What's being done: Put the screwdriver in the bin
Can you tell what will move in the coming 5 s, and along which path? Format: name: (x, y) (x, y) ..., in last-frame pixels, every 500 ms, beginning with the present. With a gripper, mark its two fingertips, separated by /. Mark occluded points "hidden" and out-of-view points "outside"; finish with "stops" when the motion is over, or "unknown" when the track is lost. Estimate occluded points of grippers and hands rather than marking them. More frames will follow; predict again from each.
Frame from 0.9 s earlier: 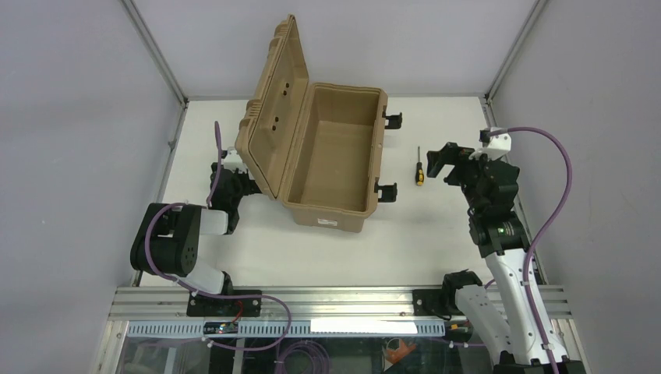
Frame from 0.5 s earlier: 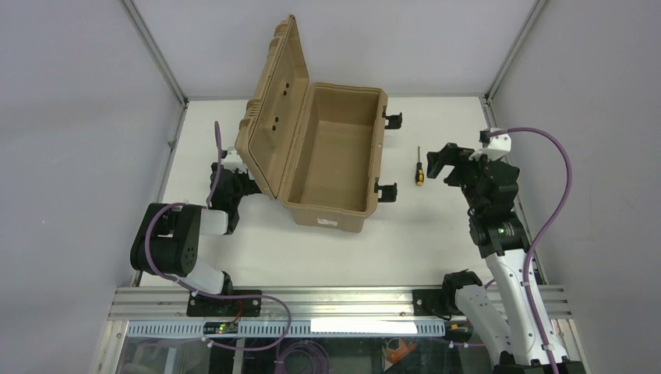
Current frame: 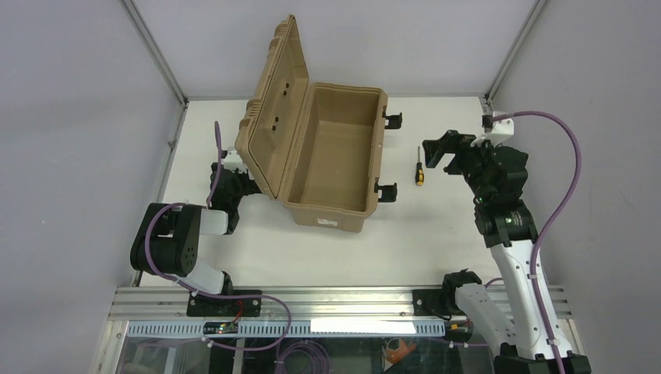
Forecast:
yellow and black screwdriver: (419, 166) (419, 166) (419, 166) (419, 166) (419, 166) (419, 166) (420, 165) (429, 137) (433, 101) (410, 81) (366, 101)
right gripper: (429, 165)/(447, 172) (433, 118)/(451, 124) (421, 127)/(441, 131) (410, 146)/(437, 151) (405, 165)/(434, 170) (413, 172)/(427, 175) (416, 173)/(425, 174) (423, 146)/(432, 147) (427, 114)/(437, 116) (404, 97)/(413, 102) (360, 115)/(371, 117)

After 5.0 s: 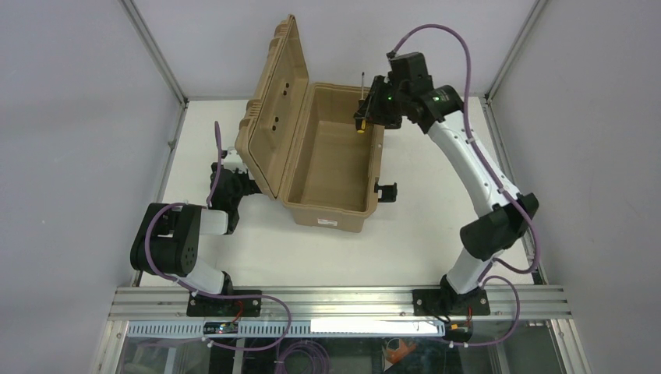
yellow and black screwdriver: (362, 103) (345, 133) (339, 149) (339, 160) stops
right gripper: (356, 117)/(367, 119) (340, 143)/(349, 144) (334, 158)/(343, 159) (335, 168)/(344, 169) (334, 170)/(344, 171) (330, 164)/(349, 166) (338, 136)/(358, 138) (360, 88)/(380, 90) (410, 97)/(430, 101) (425, 136)/(444, 141) (421, 160)/(440, 165)

